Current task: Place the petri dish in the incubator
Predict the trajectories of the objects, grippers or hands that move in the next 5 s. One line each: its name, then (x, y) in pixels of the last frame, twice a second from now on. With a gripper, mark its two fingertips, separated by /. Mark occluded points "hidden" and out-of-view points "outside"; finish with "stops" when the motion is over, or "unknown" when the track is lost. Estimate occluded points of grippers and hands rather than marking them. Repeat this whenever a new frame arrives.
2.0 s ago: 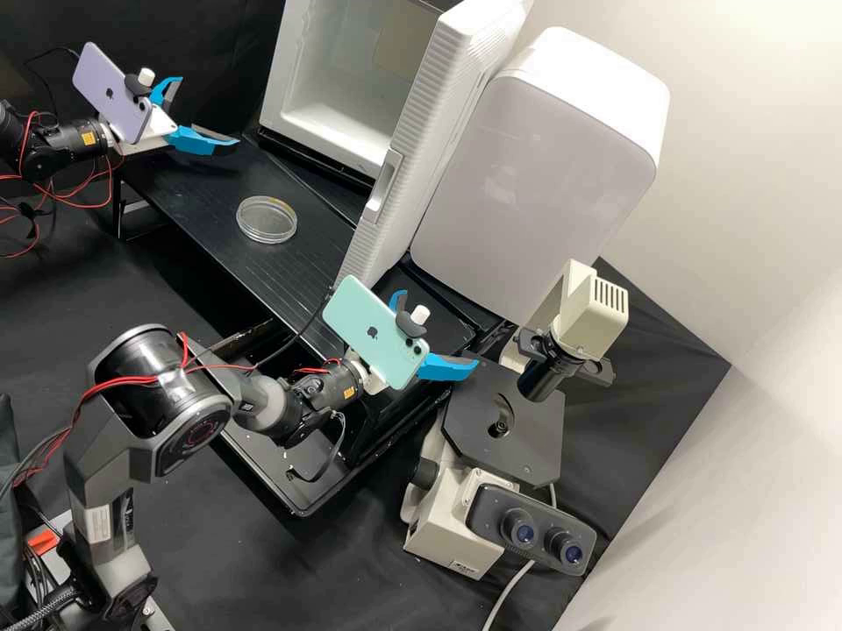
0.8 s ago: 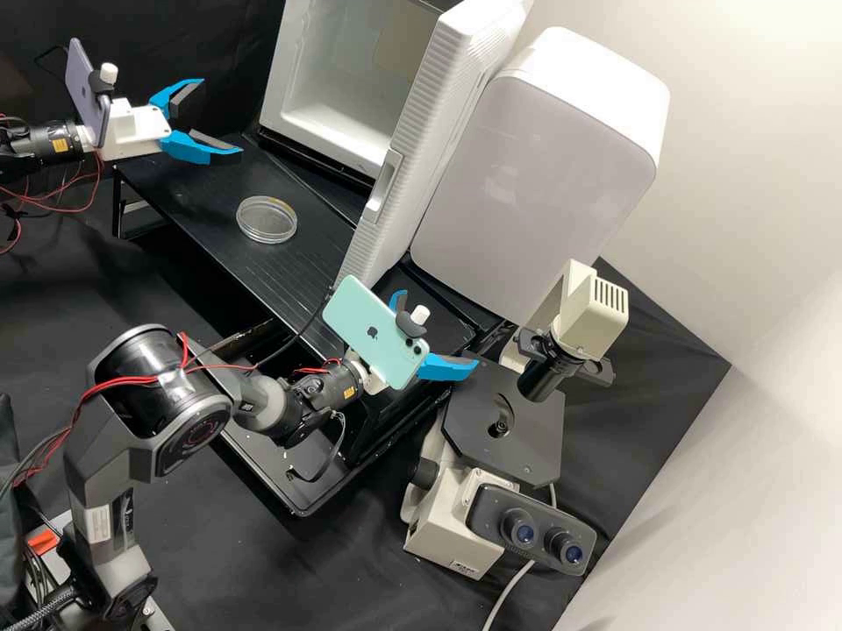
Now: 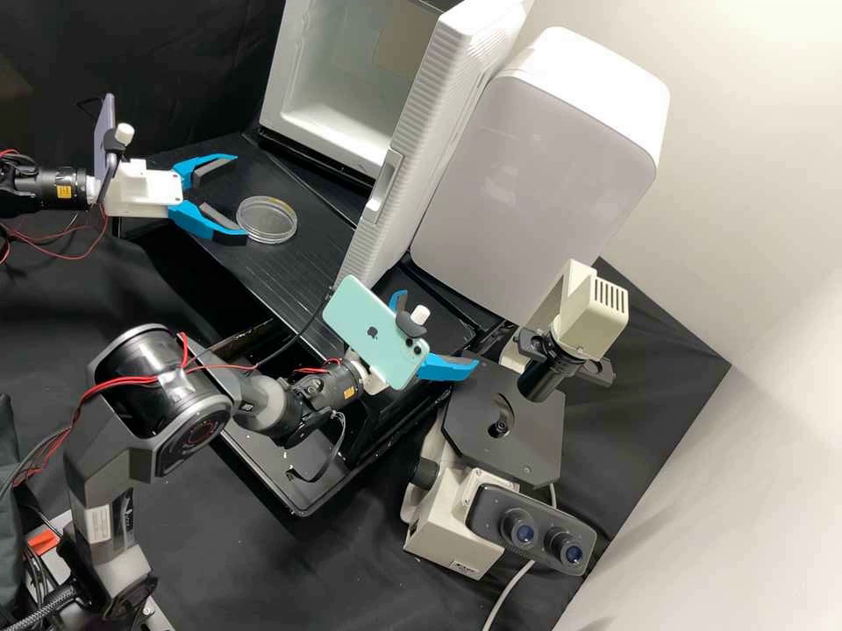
left gripper: (237, 158)/(247, 237) (236, 175)/(255, 247) (254, 188)/(276, 258) (260, 190)/(281, 260) (262, 187)/(281, 259) (265, 184)/(284, 256) (268, 181)/(288, 253) stops

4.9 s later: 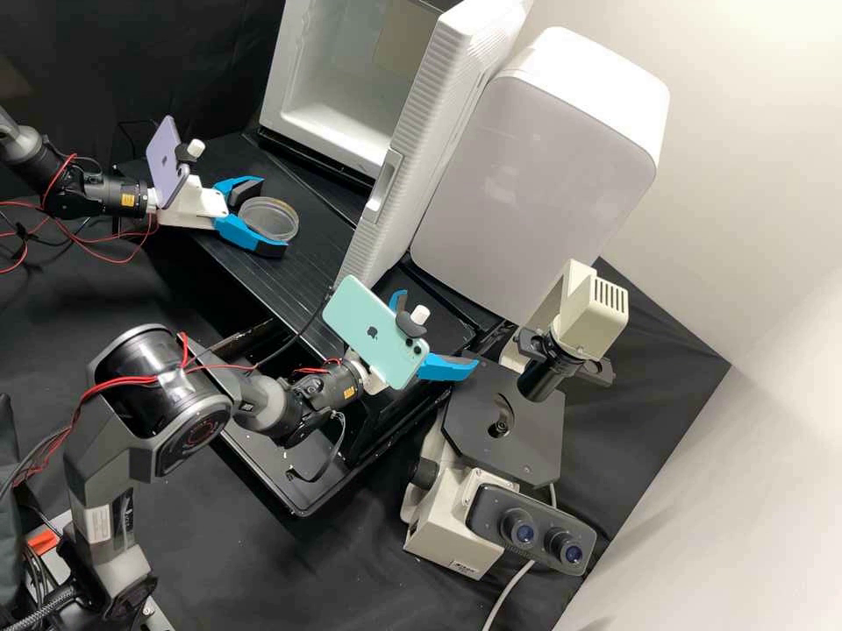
clear petri dish: (268, 221) (268, 221) (269, 217) (271, 215) (269, 217) (273, 193) (287, 156) (314, 125) (347, 106) (367, 102) (370, 112)
left gripper: (263, 180)/(288, 247) (263, 180)/(288, 247) (268, 184)/(289, 240) (270, 185)/(289, 236) (270, 187)/(287, 238) (274, 163)/(291, 215) (286, 126)/(307, 176) (309, 97)/(336, 144) (337, 80)/(373, 125) (354, 76)/(395, 117) (357, 88)/(399, 127)

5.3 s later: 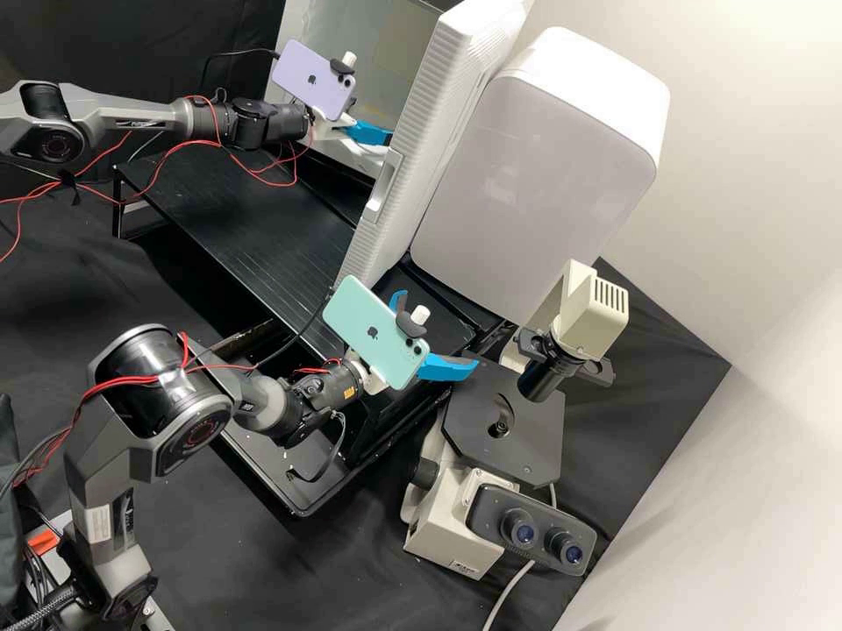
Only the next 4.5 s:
left gripper: (355, 100)/(397, 138) (353, 107)/(393, 148) (353, 107)/(393, 149) (353, 105)/(393, 150) (353, 105)/(393, 150) (351, 105)/(393, 150) (349, 105)/(391, 150) (339, 103)/(383, 148) (314, 106)/(361, 165) (286, 120)/(331, 192)

